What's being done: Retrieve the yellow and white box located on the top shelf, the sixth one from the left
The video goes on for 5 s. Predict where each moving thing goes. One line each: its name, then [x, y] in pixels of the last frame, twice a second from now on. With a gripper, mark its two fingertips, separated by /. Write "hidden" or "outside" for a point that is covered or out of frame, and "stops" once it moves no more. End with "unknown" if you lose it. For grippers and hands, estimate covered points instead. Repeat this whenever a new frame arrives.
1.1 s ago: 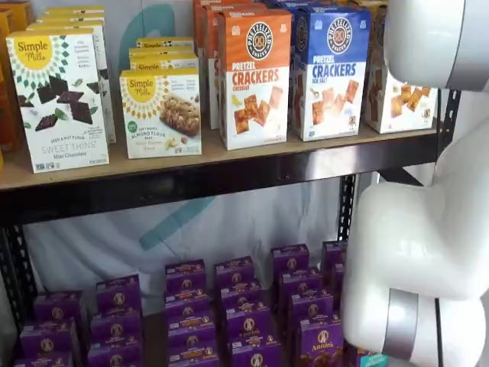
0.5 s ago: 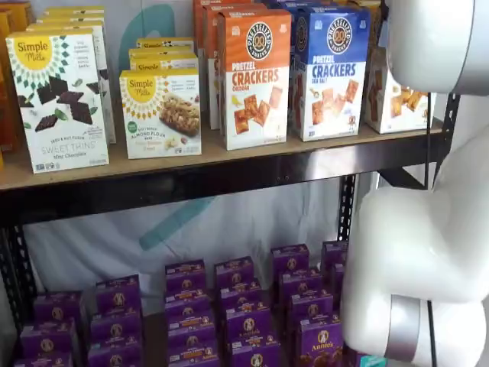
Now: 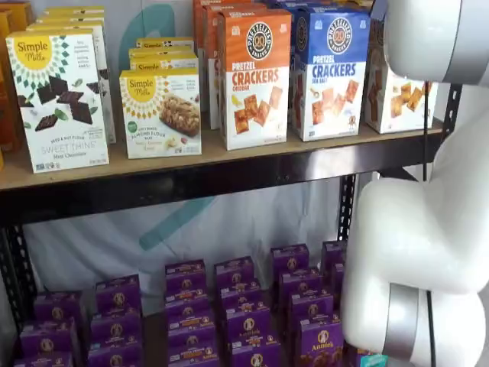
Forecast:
robot gripper: [374, 18]/[439, 17] [371, 9]/[436, 8] outside outside outside [390, 9]/[441, 8] [388, 31]/[442, 29] stops

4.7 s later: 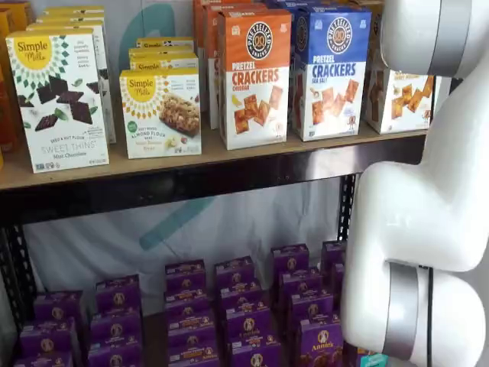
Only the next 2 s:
yellow and white pretzel cracker box: [407, 69] [404, 68] [413, 69] [422, 73] [432, 84]
robot gripper: [392, 32]/[439, 31] [391, 31]/[439, 29] [398, 31]/[448, 29] [407, 33]/[459, 31] [416, 41]/[472, 40]

